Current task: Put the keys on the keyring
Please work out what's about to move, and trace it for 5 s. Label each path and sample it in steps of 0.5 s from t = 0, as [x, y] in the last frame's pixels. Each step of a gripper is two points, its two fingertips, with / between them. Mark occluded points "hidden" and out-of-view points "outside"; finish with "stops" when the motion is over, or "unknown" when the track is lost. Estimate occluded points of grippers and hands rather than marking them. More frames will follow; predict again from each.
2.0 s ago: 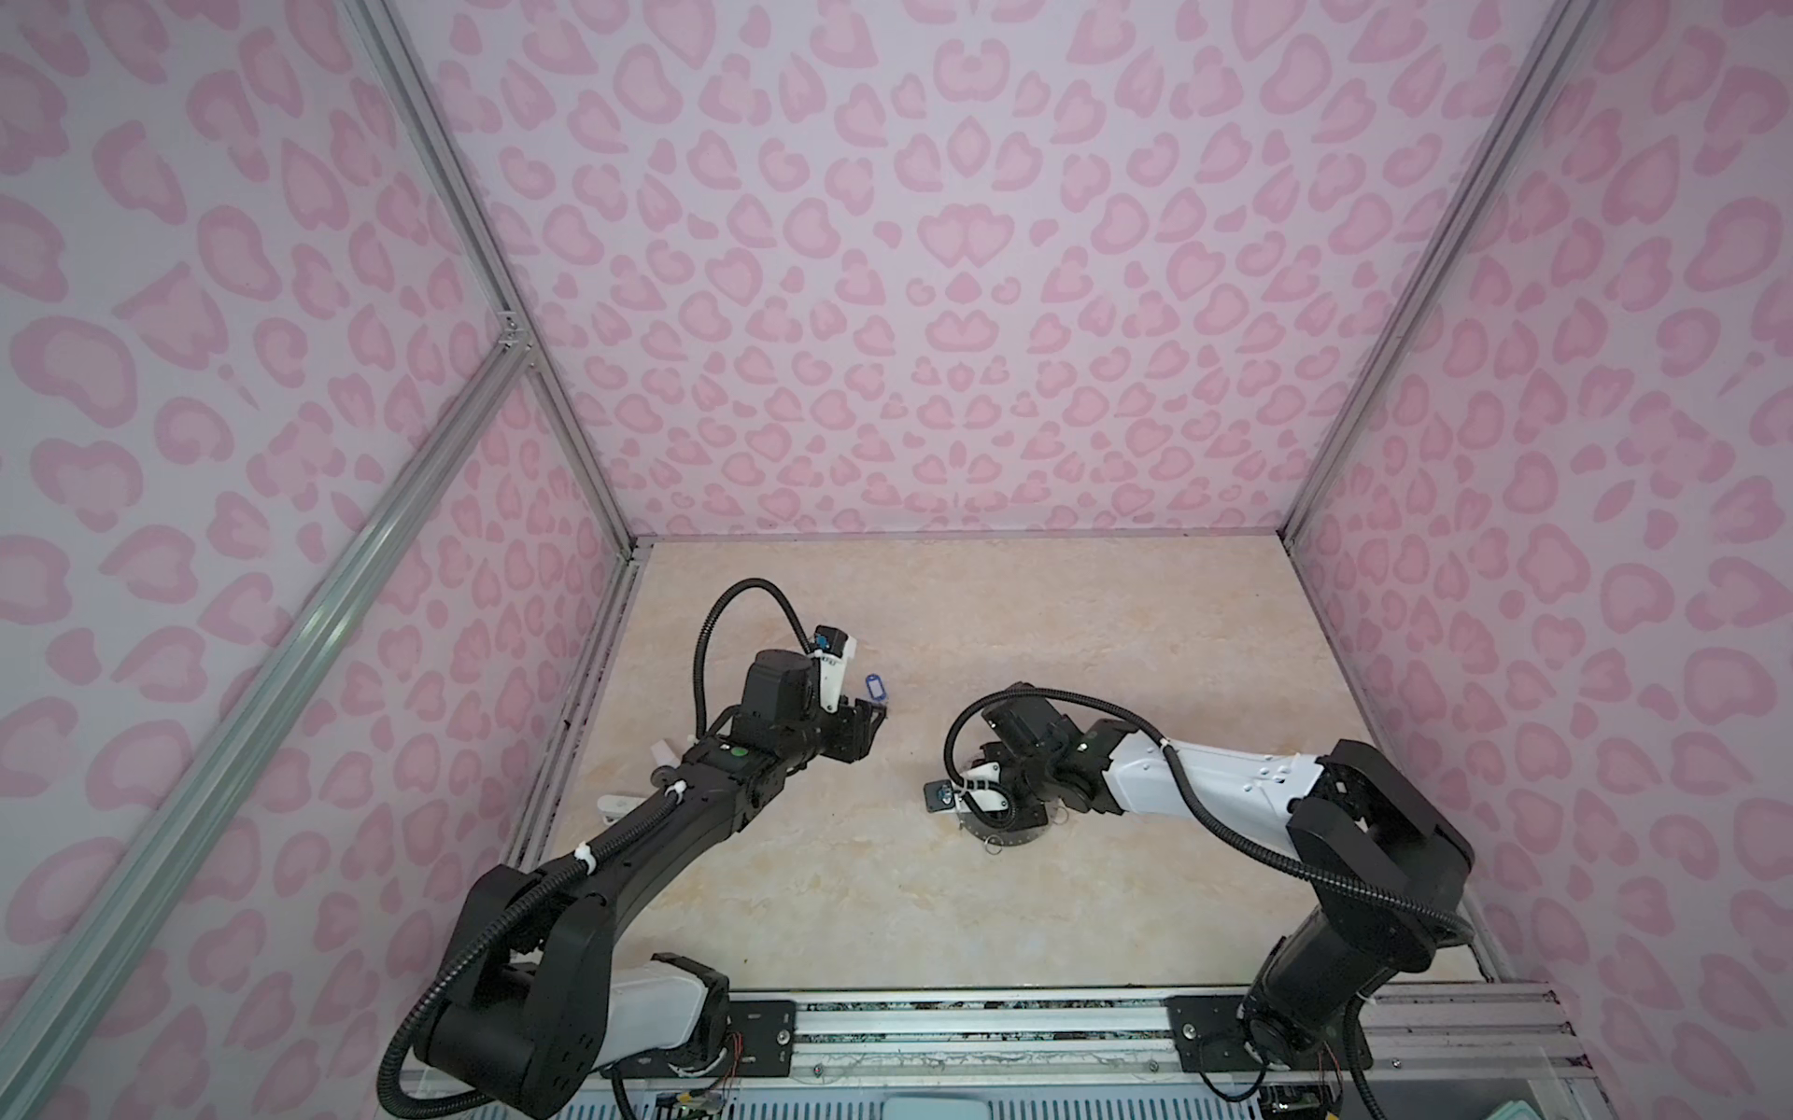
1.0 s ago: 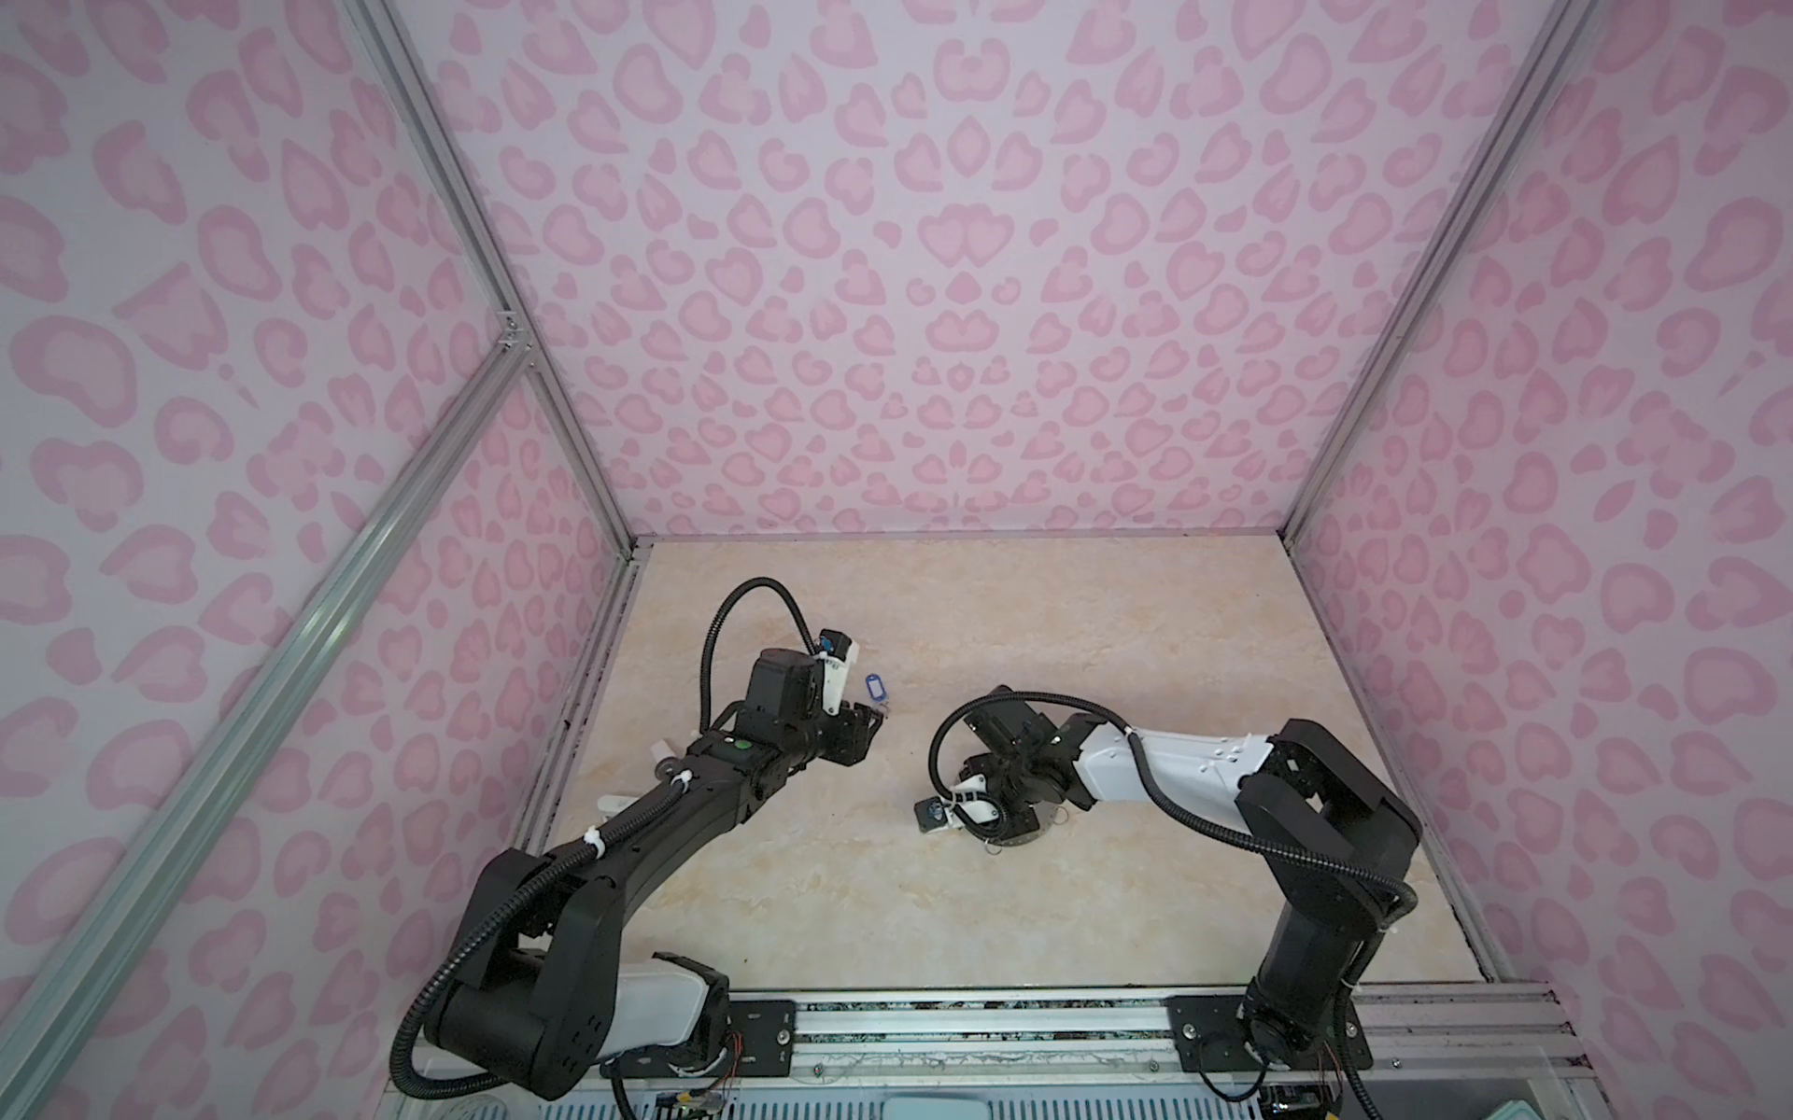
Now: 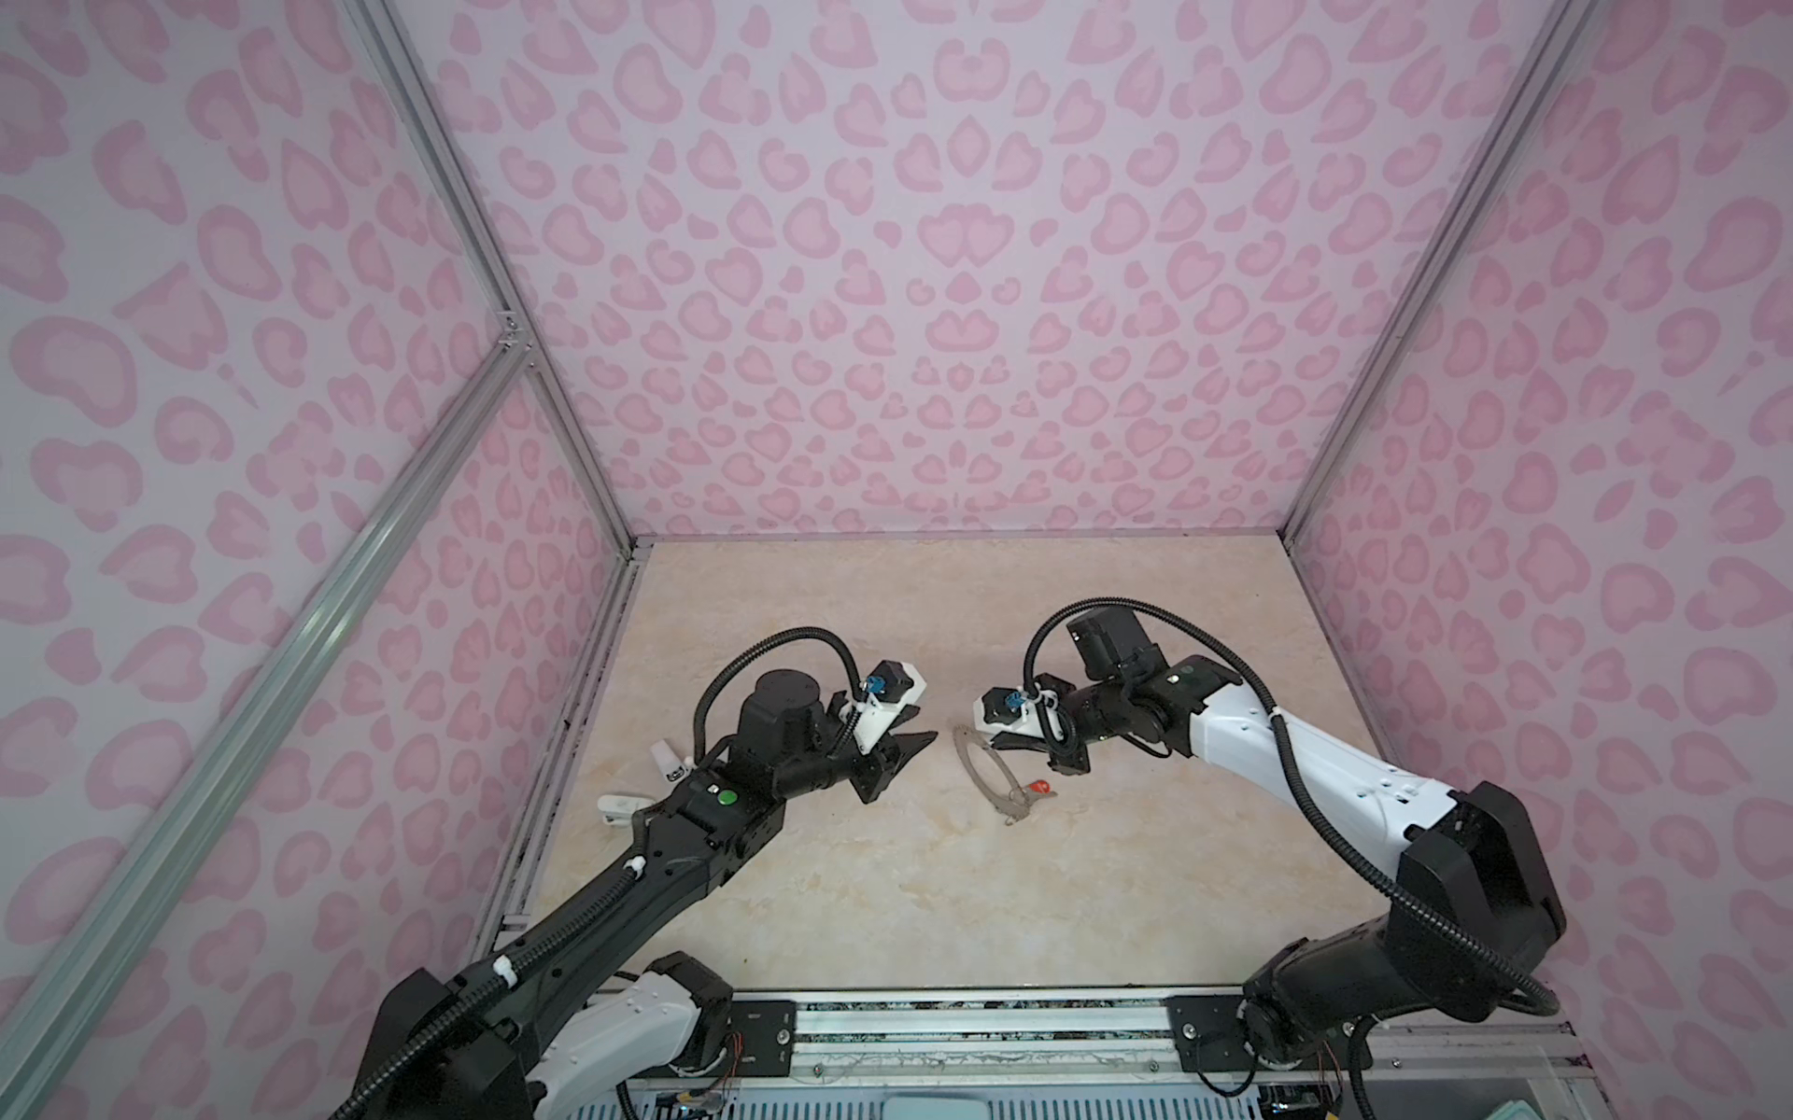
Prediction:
robot's left gripper: [918, 711]/[933, 733] [959, 718]/[971, 746] [969, 727]/[977, 748] [984, 727]/[988, 735] [980, 728]/[986, 745] [990, 725]/[994, 737] [984, 735]/[988, 748] [984, 736]/[987, 748] [986, 744]/[986, 745] [983, 715]/[983, 716] [989, 715]/[990, 716]
robot's right gripper: [995, 746]/[995, 745] [993, 742]/[993, 741] [990, 741]/[990, 741] [992, 741]/[992, 741] [996, 739]/[996, 738] [999, 739]/[999, 738] [998, 737]/[997, 737] [994, 743]/[994, 742] [992, 744]/[992, 742] [1012, 725]/[1014, 709] [997, 716]/[998, 703]

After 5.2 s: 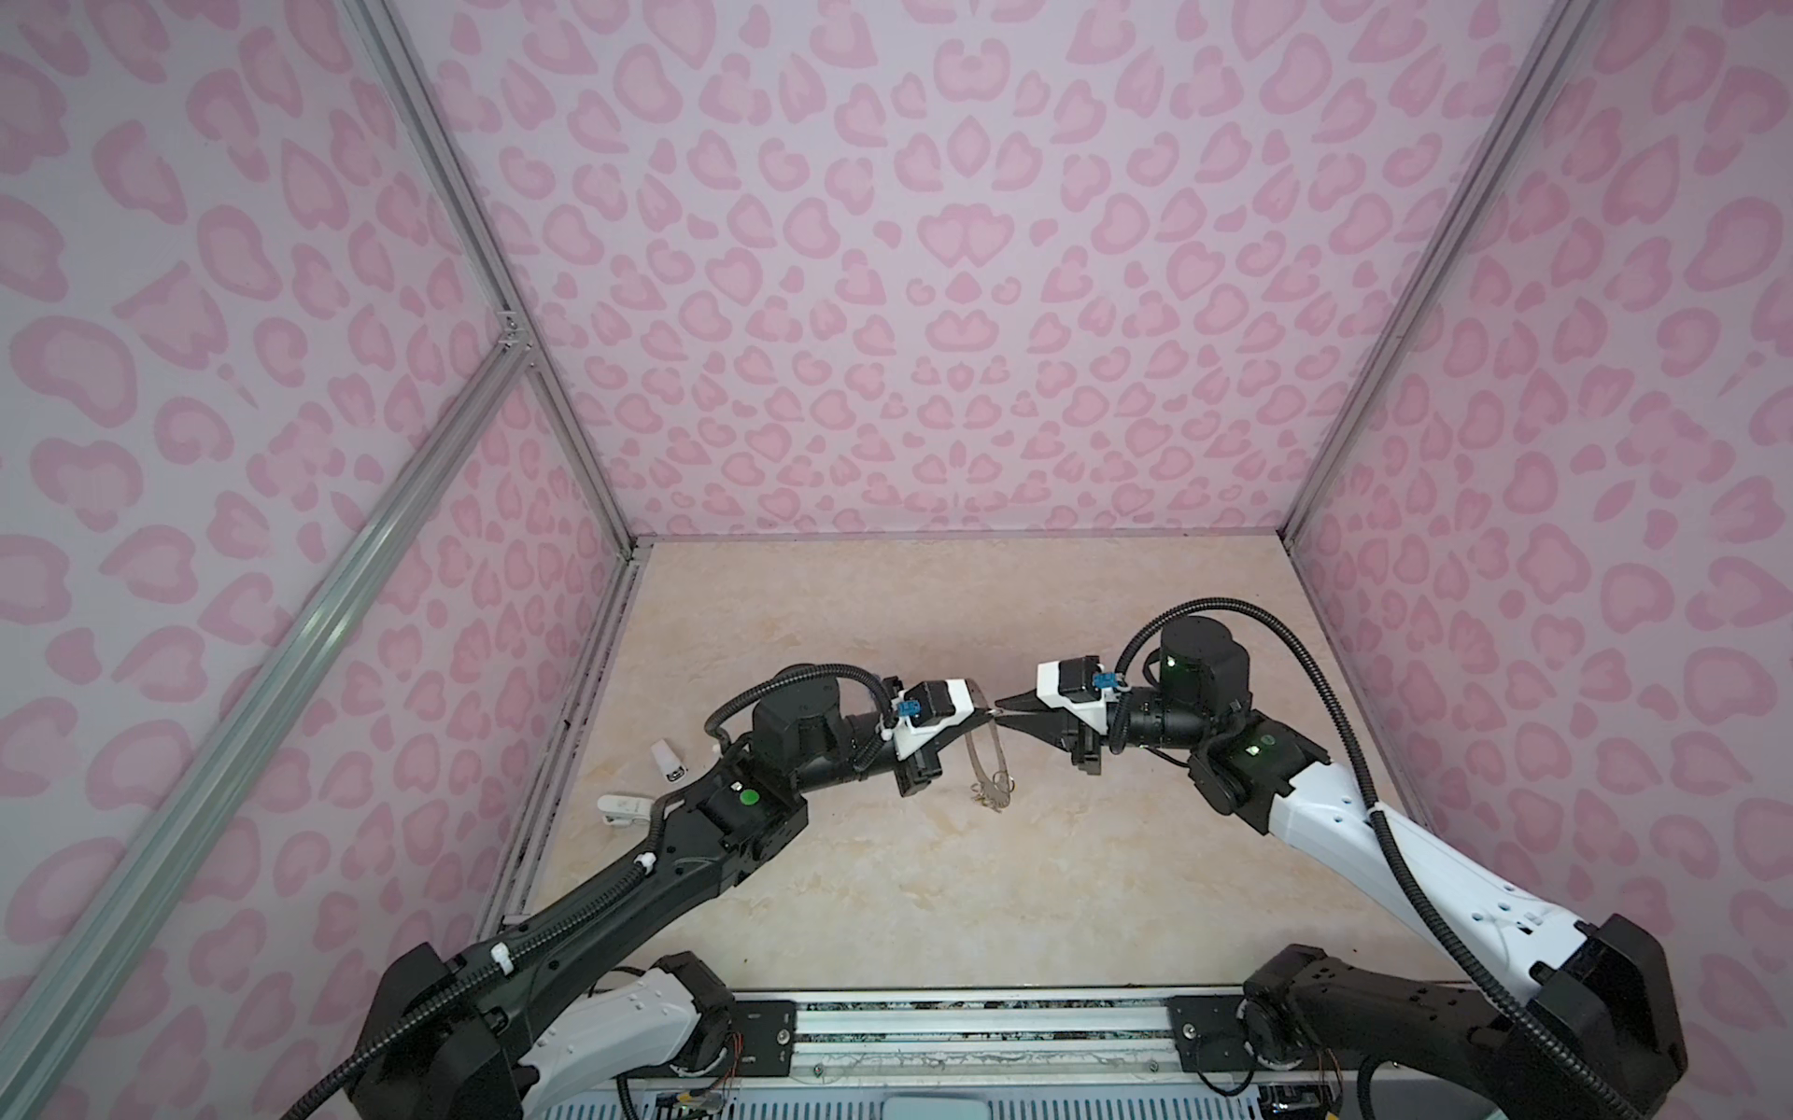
robot's right gripper: [996, 718]/[996, 706] [993, 722]/[993, 710] [993, 719]/[993, 709] [994, 717]/[994, 716] [999, 723]/[999, 723] [1001, 728]/[1001, 728] [1009, 731]/[1011, 709] [1027, 708]/[1030, 691] [1011, 707]/[1013, 693] [1005, 705]/[1006, 704] [1023, 716]/[1023, 715]

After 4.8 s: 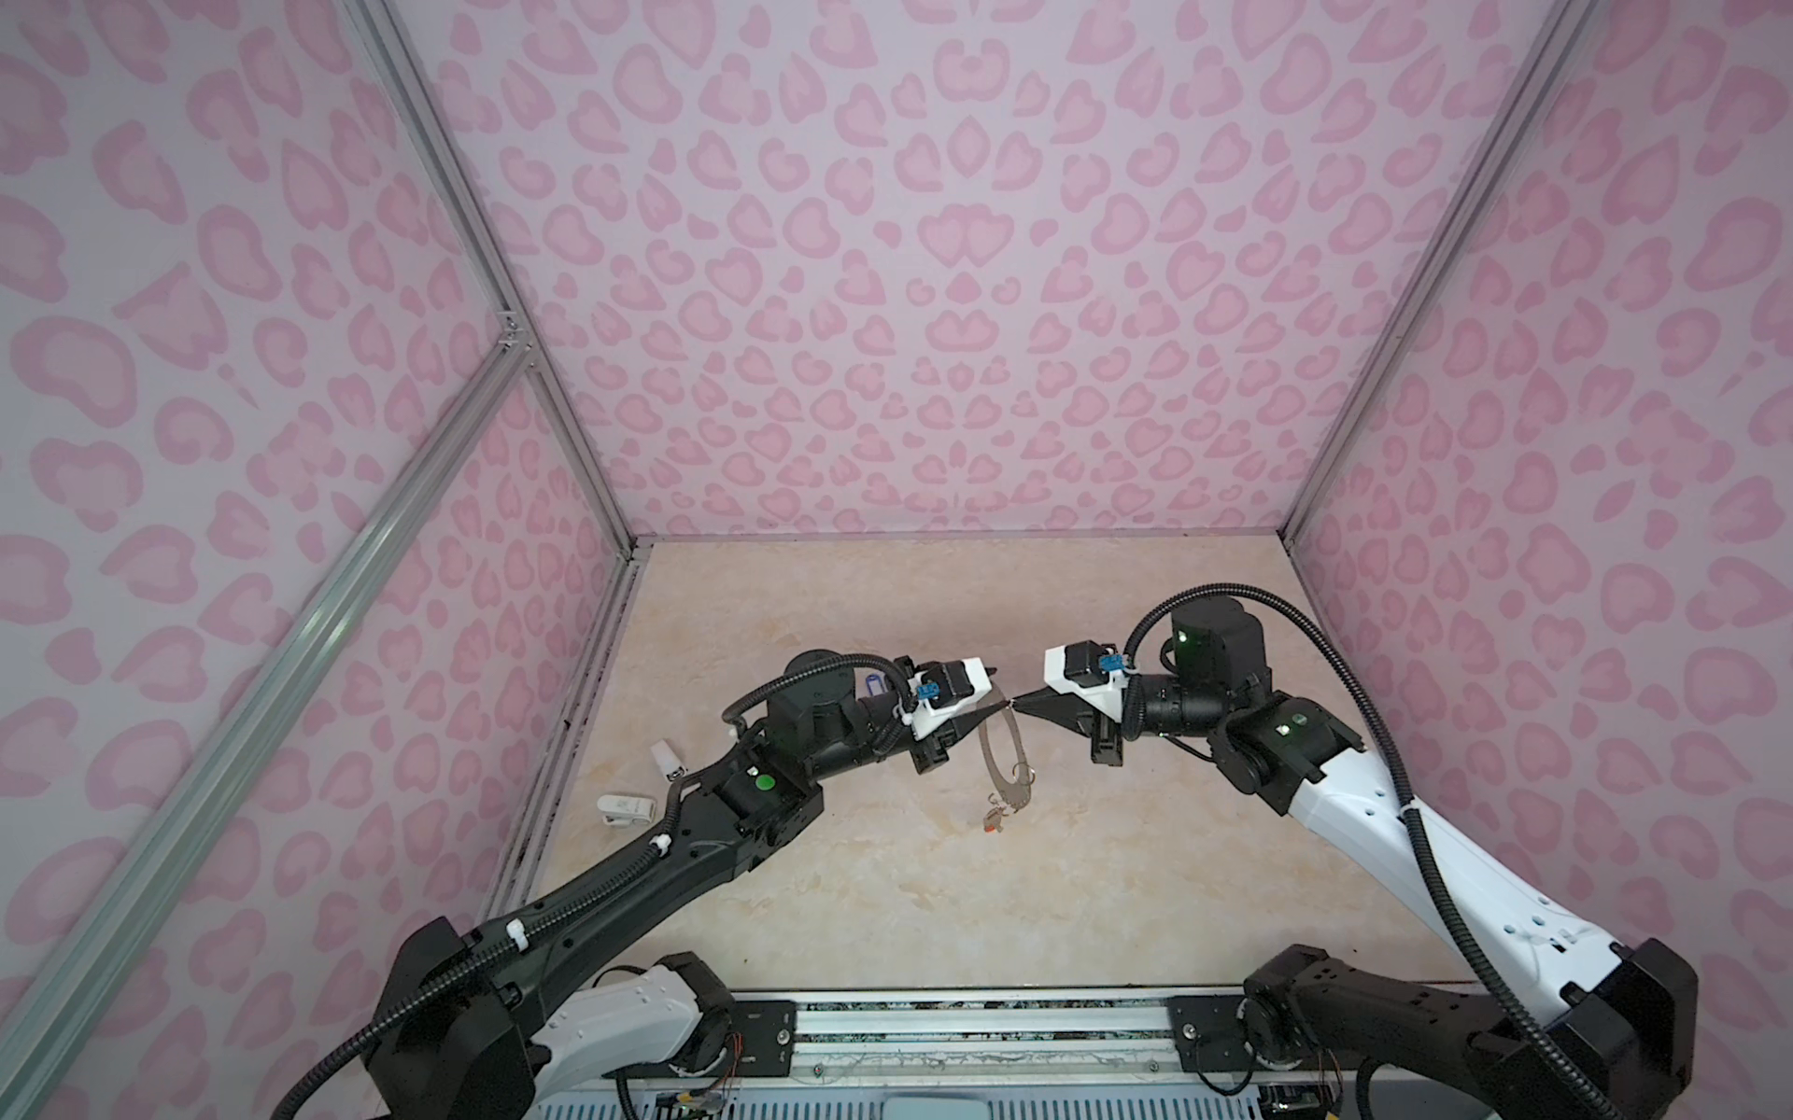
robot's left gripper: [996, 674]/[1007, 702] [1010, 707]/[1015, 727] [1019, 718]/[1019, 719] [1010, 701]/[1010, 702] [1018, 692]/[1018, 693] [1018, 694]/[1018, 695] [1000, 668]/[1010, 697] [1006, 687]/[1013, 712] [1007, 703]/[1009, 713] stops

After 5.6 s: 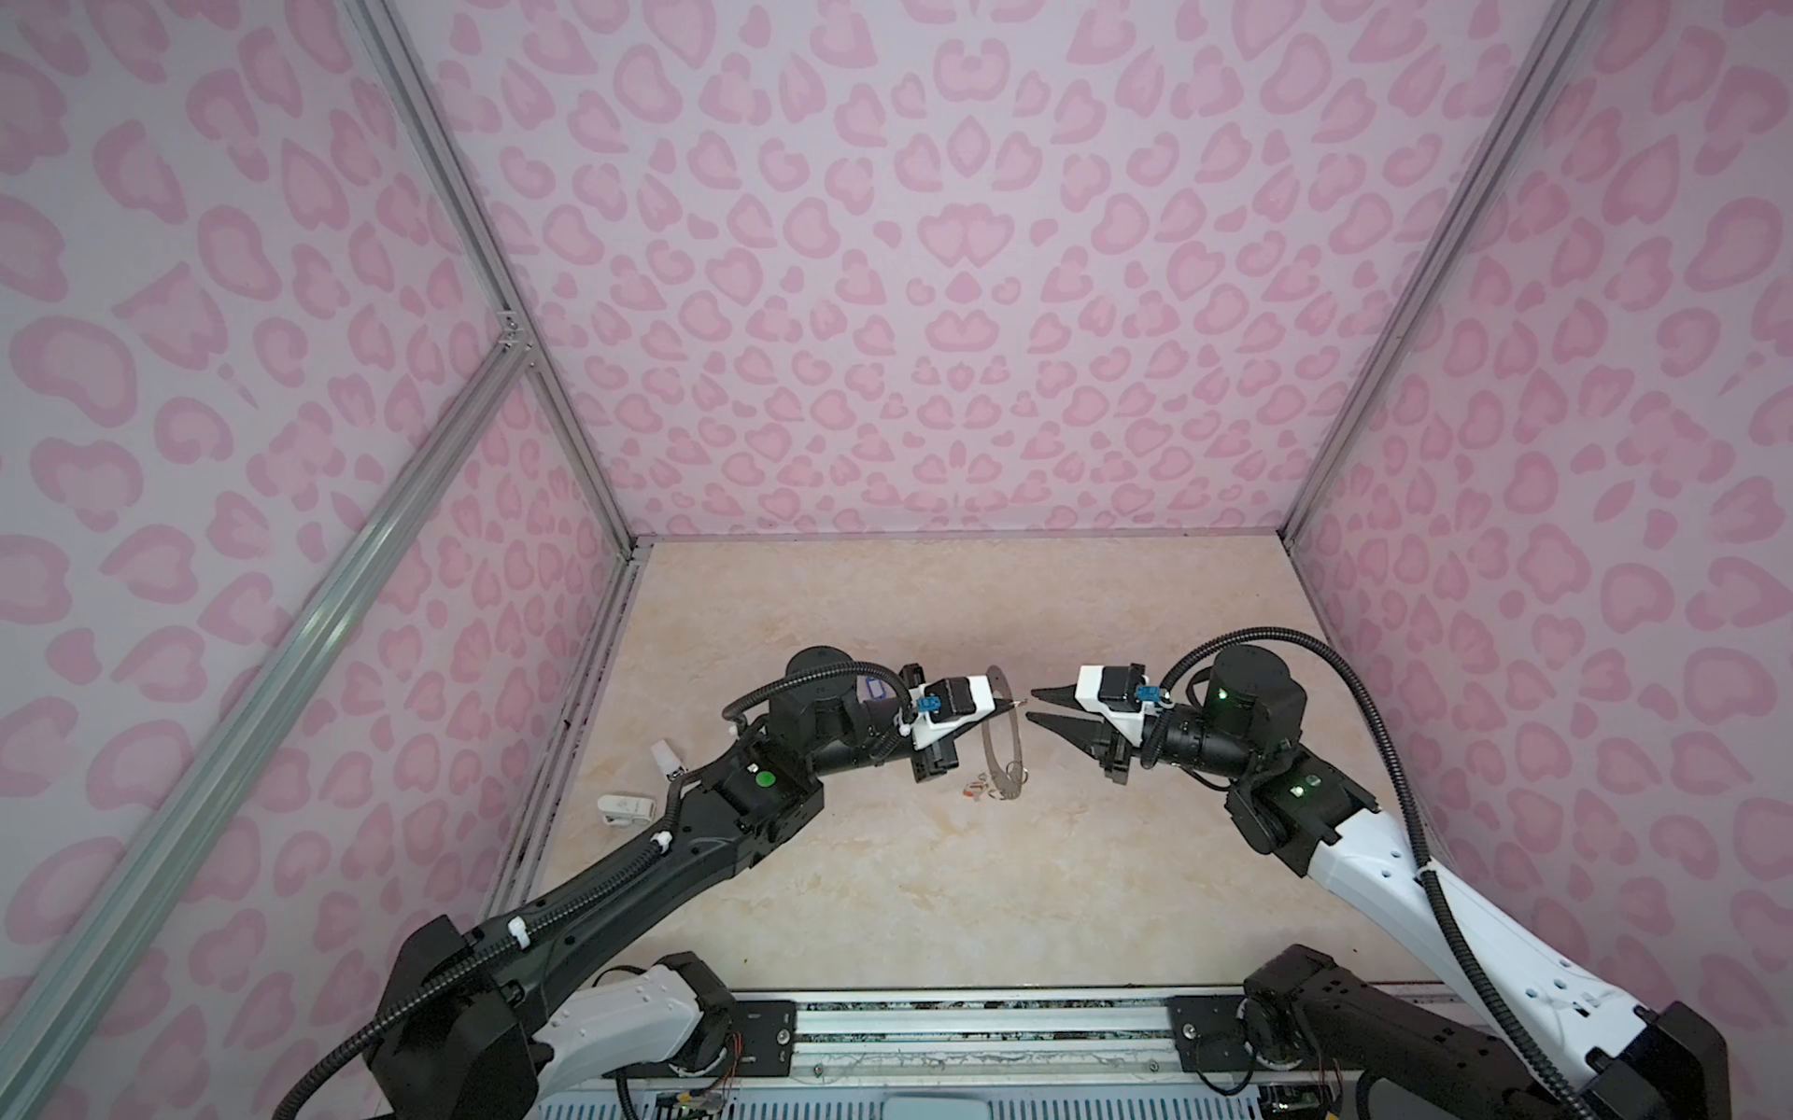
large metal keyring with red tag: [1000, 734] [925, 712] [850, 690] [846, 679] [851, 682] [849, 685] [848, 686] [867, 693] [923, 714] [979, 746] [1000, 762]
key with blue tag: [874, 686] [874, 686] [874, 686] [874, 686] [874, 686] [874, 686] [882, 692] [922, 695] [987, 689] [1005, 721] [1009, 737]
robot's left gripper: [1008, 704]/[1008, 704] [929, 677]/[929, 677] [831, 638]/[831, 638] [821, 639]/[821, 640] [826, 645]/[826, 646] [828, 646]/[829, 646] [830, 647]/[830, 647] [845, 650]/[846, 651] [922, 673]/[922, 673] [971, 708]/[971, 709] [992, 728]/[992, 729]
robot's right gripper: [1029, 712]/[1033, 693] [1009, 694]/[1018, 679] [914, 675]/[926, 665] [890, 691]/[901, 687] [876, 690]/[885, 687] [881, 698]/[887, 696] [886, 694]/[886, 694] [928, 663]/[929, 663] [995, 679]/[995, 678] [1022, 707]/[1022, 706] [1019, 722]/[1020, 722]

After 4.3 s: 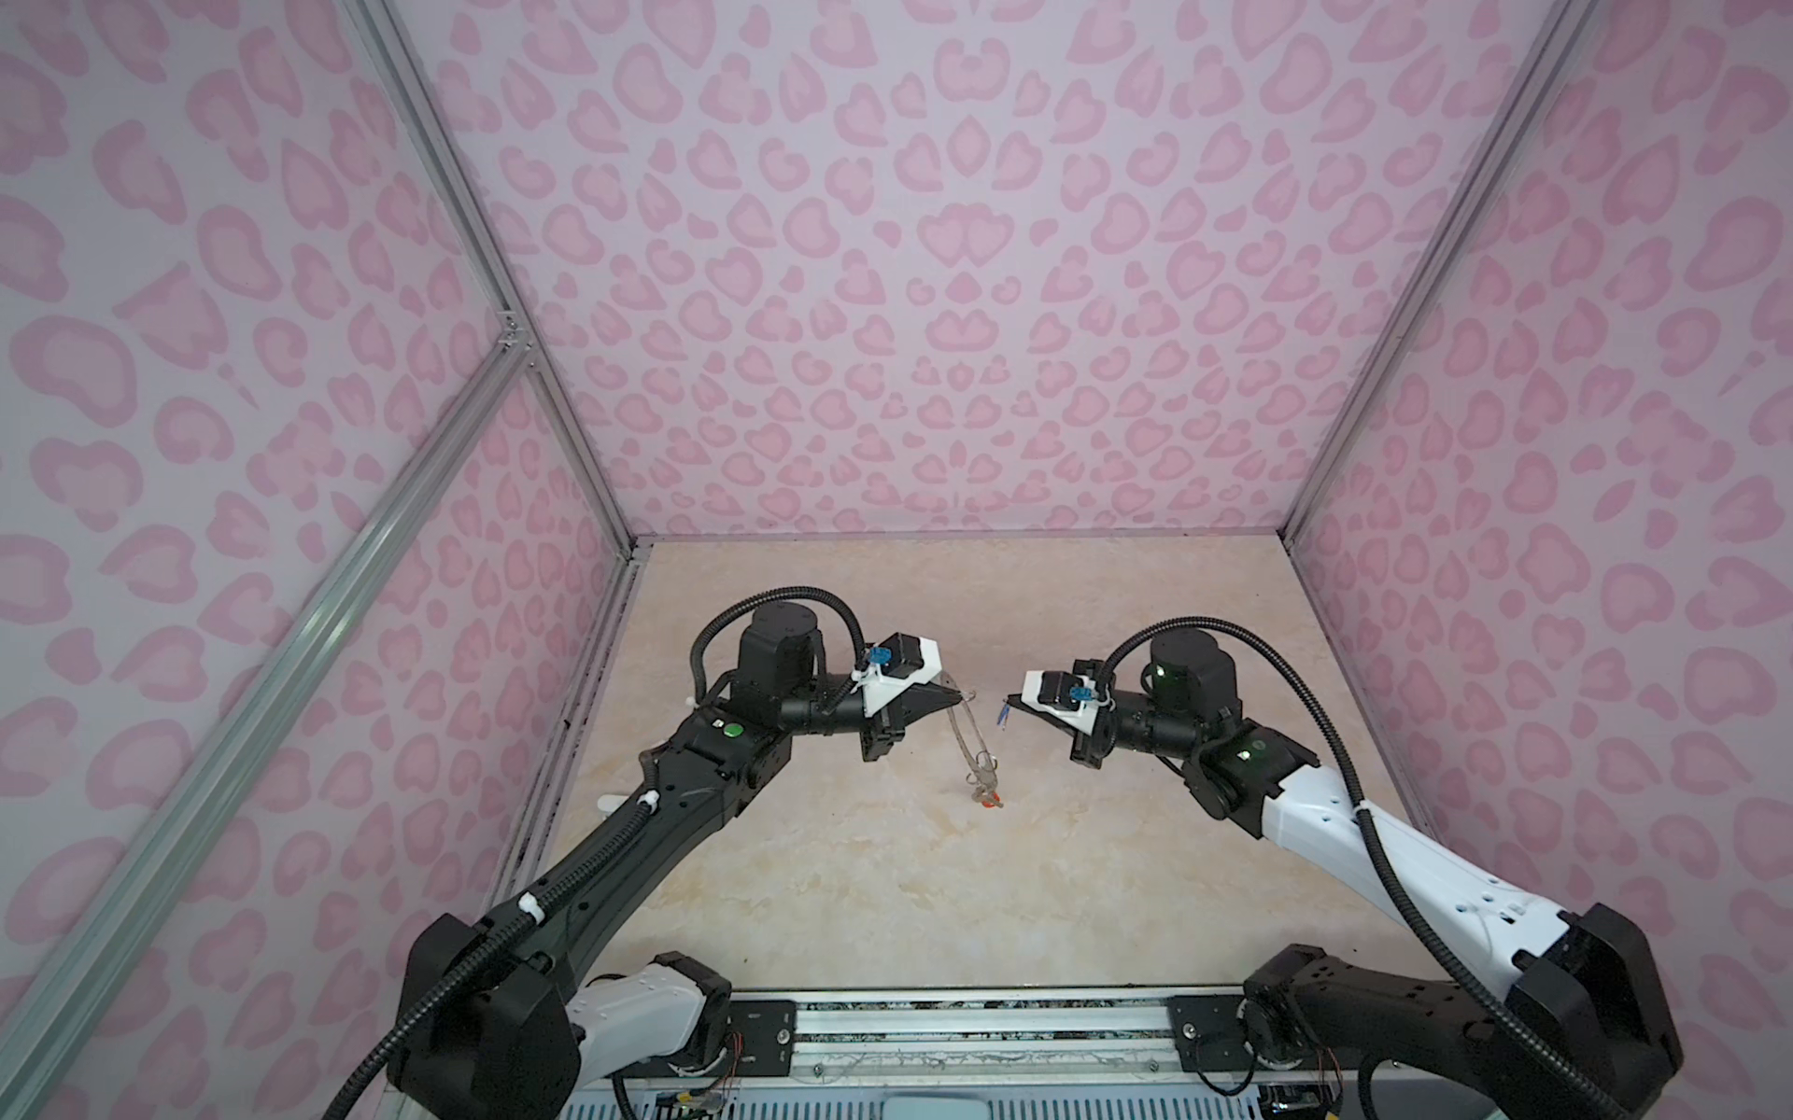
large metal keyring with red tag: [969, 739] [994, 757] [999, 762] [998, 762] [997, 762] [997, 742] [997, 745] [996, 743] [997, 748] [1002, 759] [1000, 764]
robot's left gripper: [959, 697]/[959, 698] [987, 722]/[987, 722] [994, 731]/[994, 732] [994, 728]/[994, 729] [994, 726]/[994, 727] [1000, 708]/[1000, 708] [1002, 707]/[1002, 707] [1001, 706]/[1001, 707] [989, 689]/[993, 715] [995, 708]/[996, 730] [999, 730]/[999, 730]

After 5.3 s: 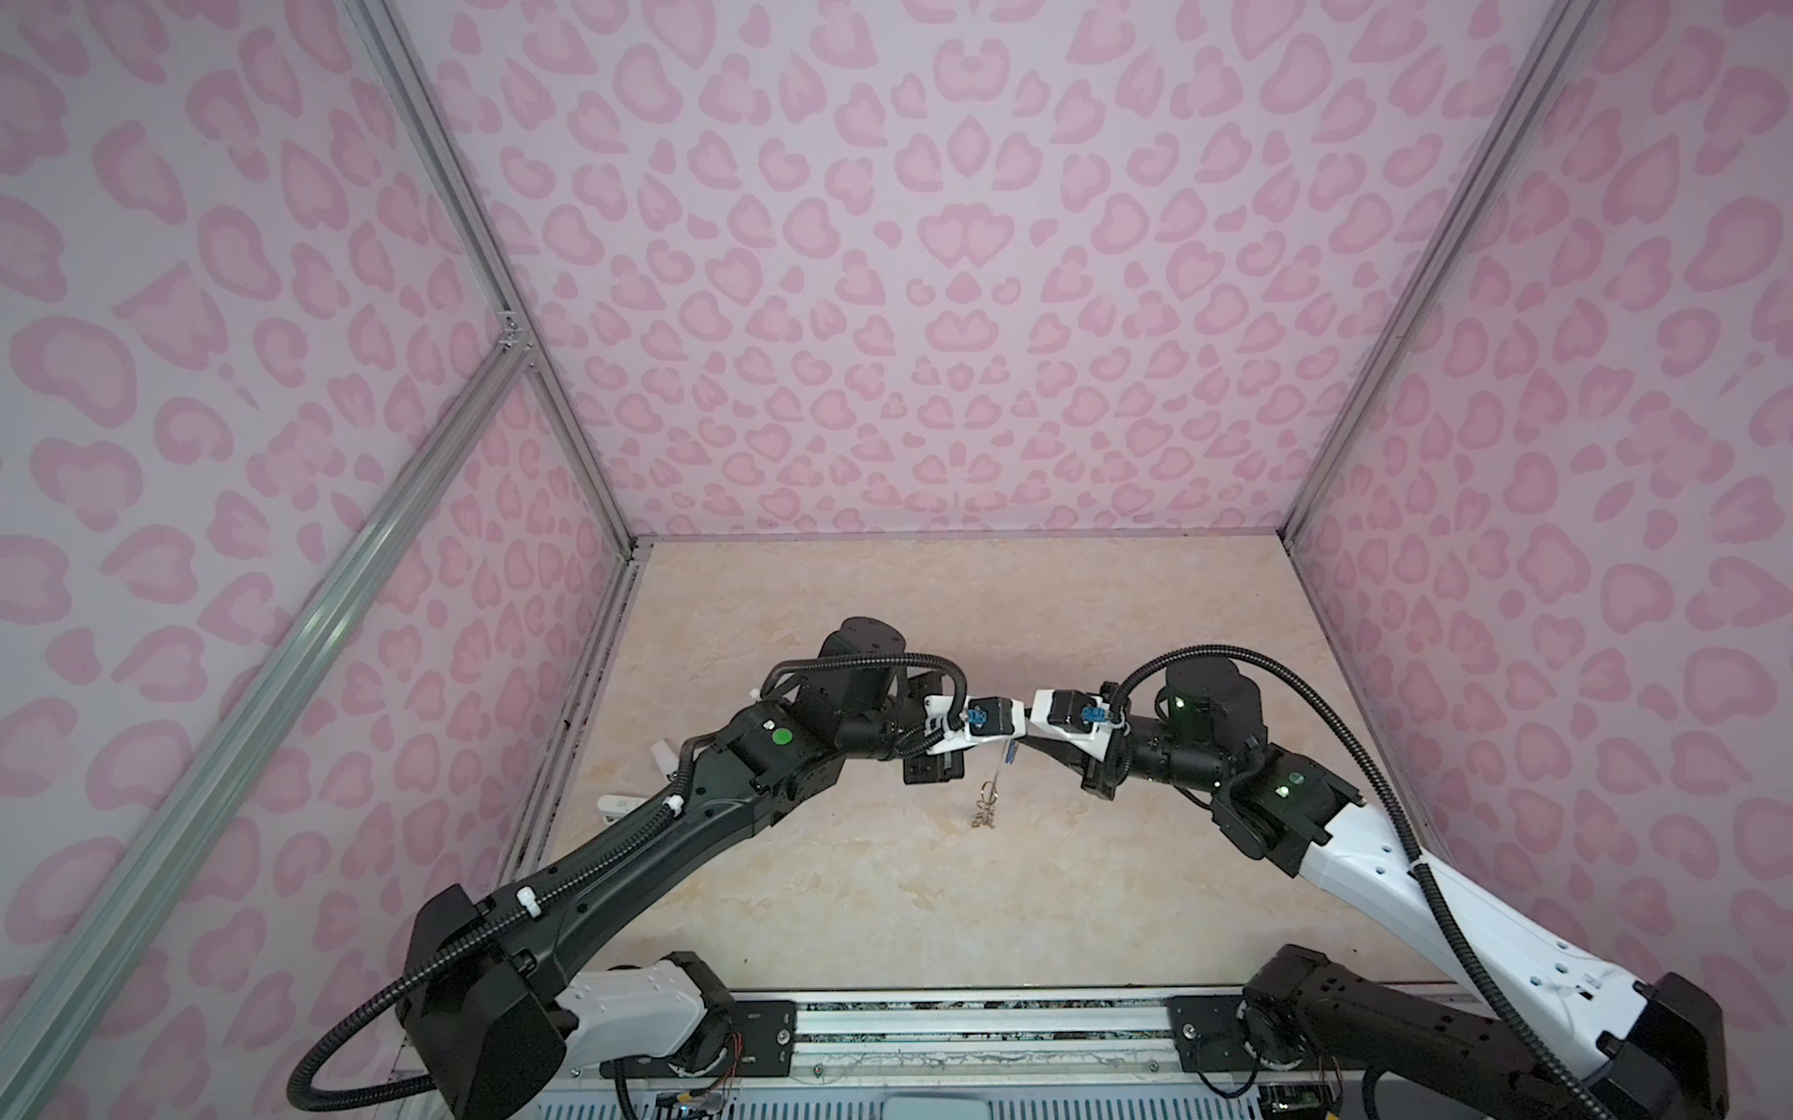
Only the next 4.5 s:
key with blue tag: [1009, 750] [1023, 725] [1020, 721] [1018, 717] [1018, 710] [1020, 699] [1023, 689] stops
robot's left gripper: [1002, 728]/[1002, 728] [1007, 713]/[1007, 713] [1010, 710]/[1010, 710] [1008, 707]/[1008, 707] [1014, 701]/[1014, 702] [1015, 693]/[1015, 694] [1018, 700]/[1018, 701] [1017, 704]/[1017, 705] stops
robot's right gripper: [1017, 733]/[1021, 713] [1032, 720]/[1038, 706] [1027, 711]/[1029, 703] [1028, 705]/[1028, 704] [1021, 707]/[1022, 706] [1036, 713]/[1043, 693] [1029, 706]/[1036, 687] [1026, 701]/[1026, 700] [1029, 698]/[1029, 698] [1029, 713]/[1030, 713]

